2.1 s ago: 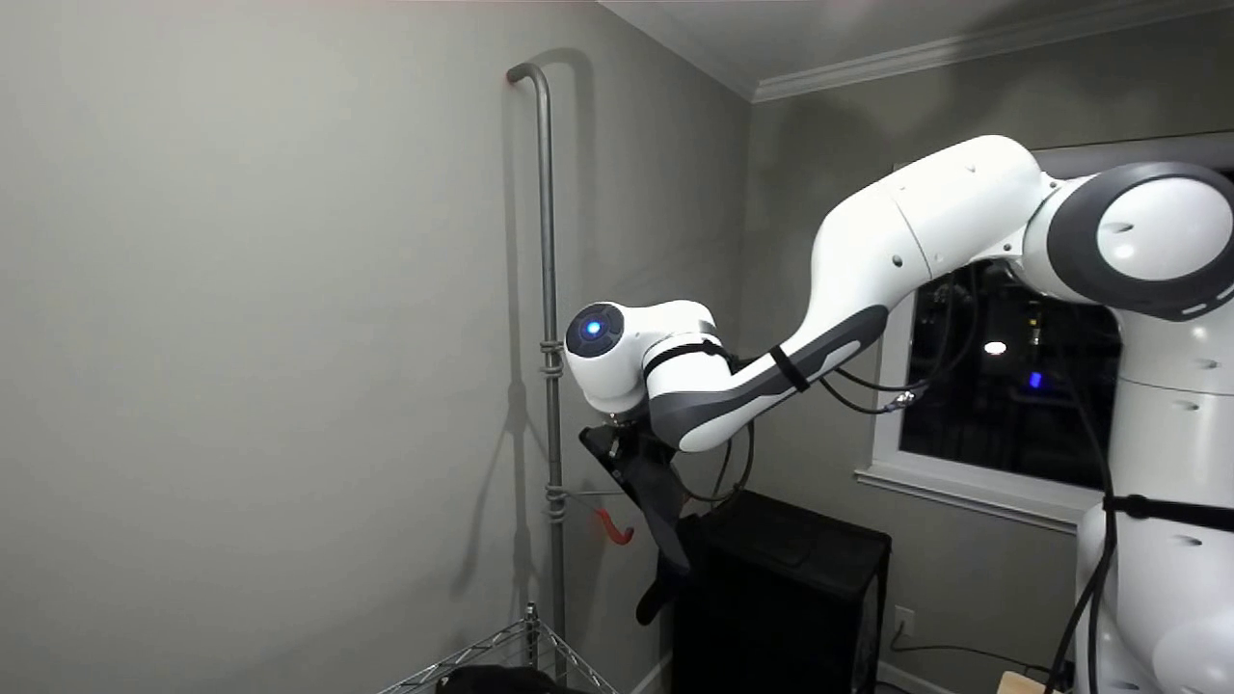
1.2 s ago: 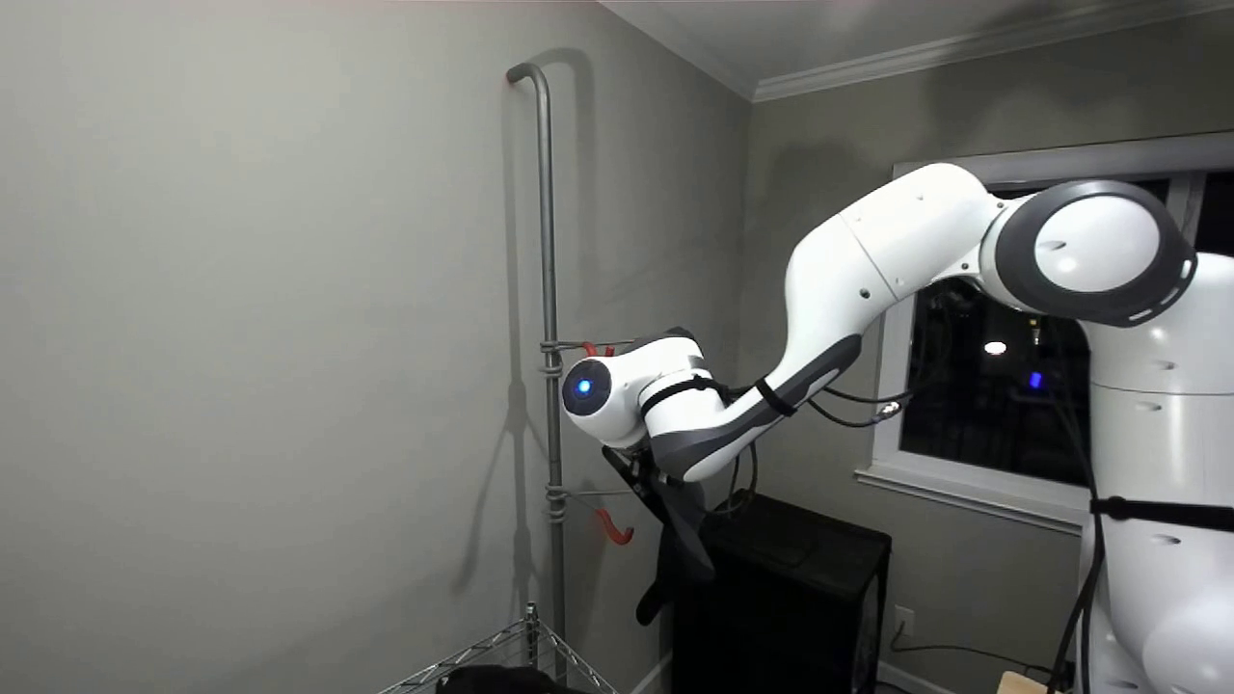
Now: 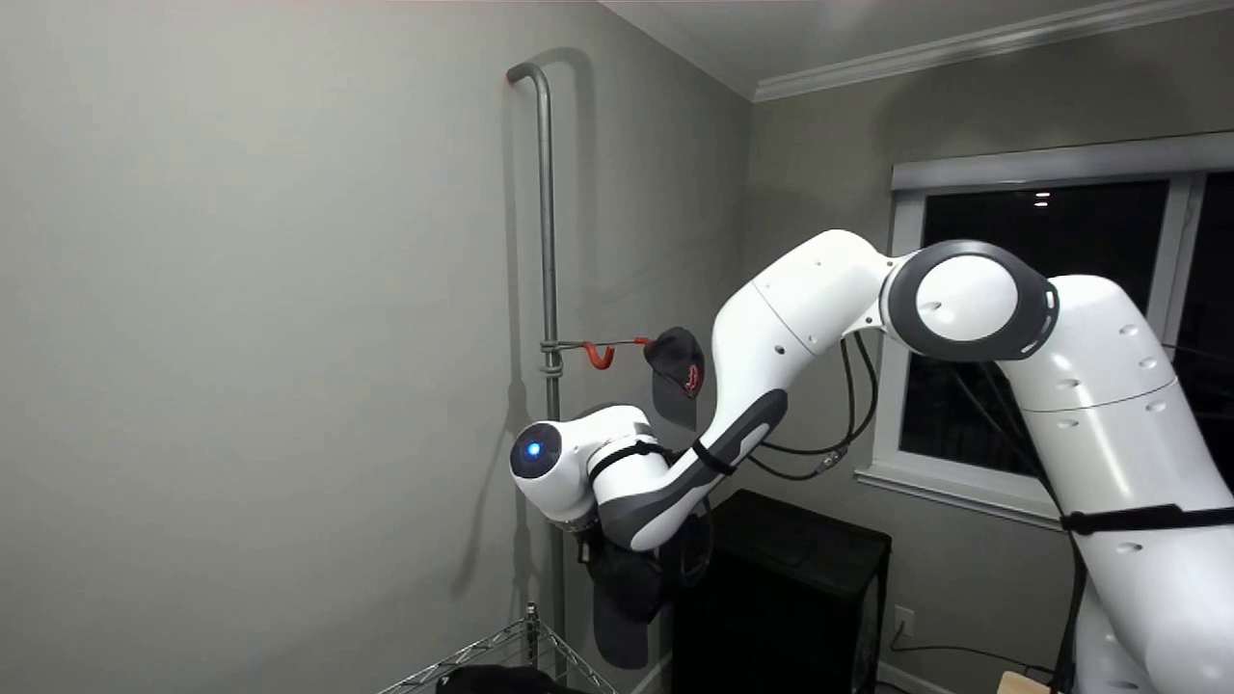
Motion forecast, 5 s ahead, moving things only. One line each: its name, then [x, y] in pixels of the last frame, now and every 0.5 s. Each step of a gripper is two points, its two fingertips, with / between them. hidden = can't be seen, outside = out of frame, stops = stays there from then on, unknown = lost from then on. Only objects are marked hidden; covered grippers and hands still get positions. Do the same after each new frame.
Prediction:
gripper: [607, 534]/[607, 536] [607, 548]/[607, 550] [613, 542]/[611, 560] [611, 530]/[606, 573] [593, 556]/[586, 611] [552, 604]/[544, 665] [508, 640]/outside [493, 659]/outside [488, 687]/outside outside outside

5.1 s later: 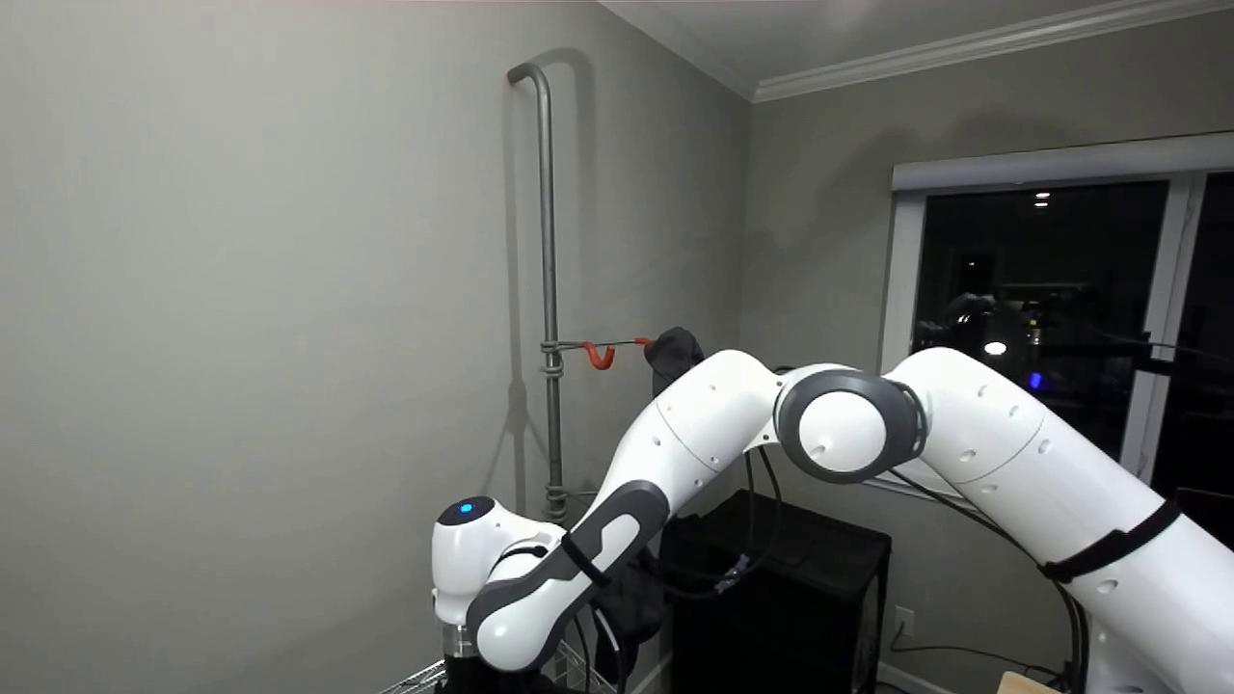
black baseball cap: [501, 686] [502, 683] [511, 636] [525, 546] [553, 474] [580, 404] [623, 373] [653, 360] [665, 366] [665, 392] [661, 422]
gripper: outside outside [482, 611]/[480, 615] [498, 519]/[495, 523] [516, 441]/[513, 445] [555, 369]/[552, 373] [597, 330]/[593, 334] [630, 307]/[627, 311] [649, 318]/[646, 321] [641, 359]/[638, 363] [642, 389]/[640, 393]

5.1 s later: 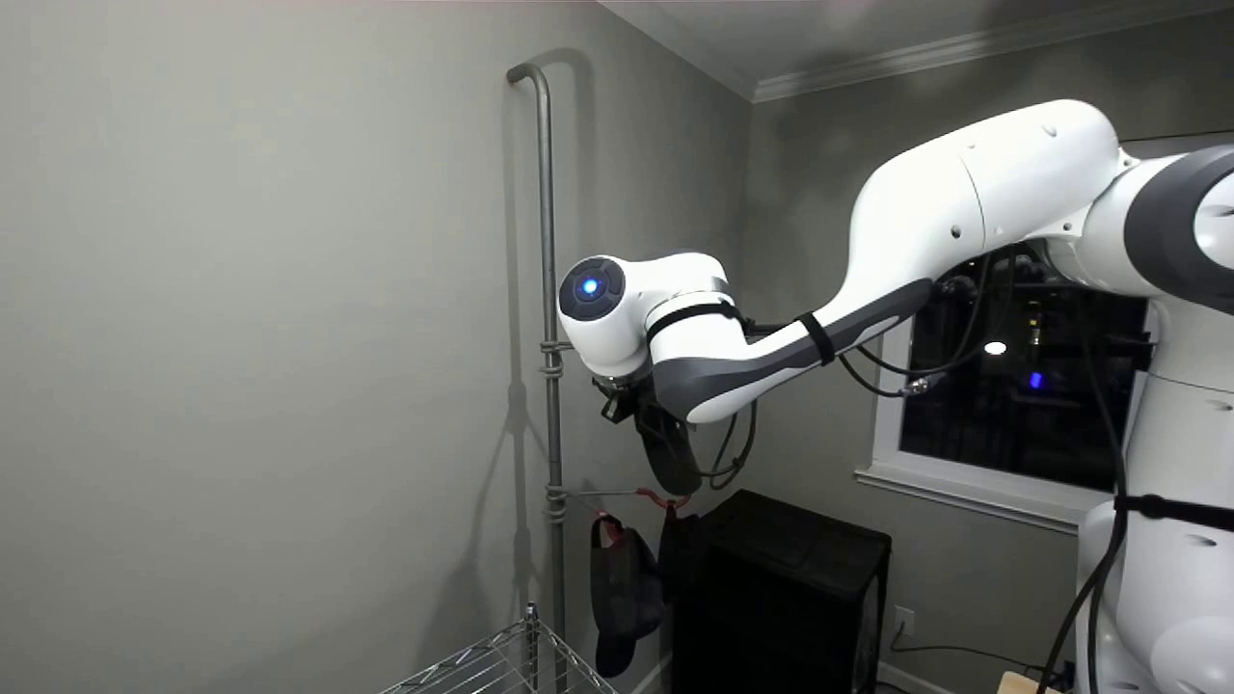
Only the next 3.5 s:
black baseball cap: [659, 430] [656, 434] [637, 443] [616, 452] [603, 449] stops
gripper: [642, 396]/[640, 400] [641, 406]/[639, 410] [647, 401]/[633, 427] [654, 413]/[627, 456] [679, 443]/[647, 482] [731, 434]/[693, 469] [754, 420]/[712, 451] [755, 419]/[713, 450]

